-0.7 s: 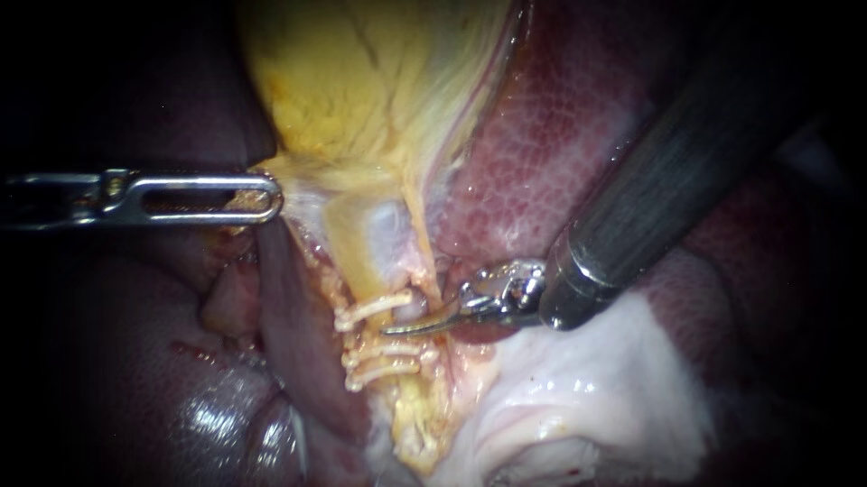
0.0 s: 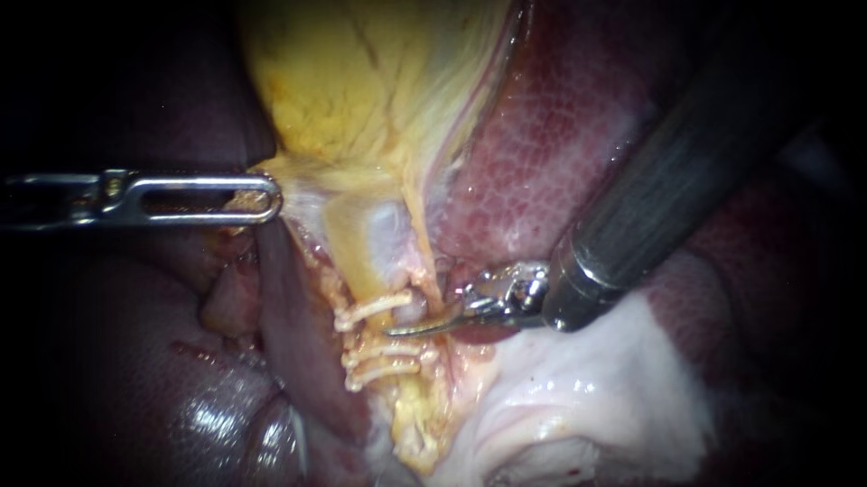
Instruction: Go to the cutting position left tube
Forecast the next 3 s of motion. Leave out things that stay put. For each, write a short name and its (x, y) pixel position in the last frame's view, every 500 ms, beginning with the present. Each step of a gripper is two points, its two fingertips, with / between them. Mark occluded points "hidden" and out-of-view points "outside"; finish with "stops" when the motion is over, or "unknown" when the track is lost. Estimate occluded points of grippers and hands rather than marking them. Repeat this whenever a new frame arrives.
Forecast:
yellowish tube with white clips: (378, 314) (375, 314) (374, 313) (370, 315) (366, 318) (364, 322) (363, 325)
right gripper: (389, 333)/(390, 329) (419, 345)/(421, 313) (401, 348)/(405, 304) (381, 362)/(388, 320) (360, 377)/(371, 335) (335, 384)/(349, 343) (317, 386)/(333, 345)

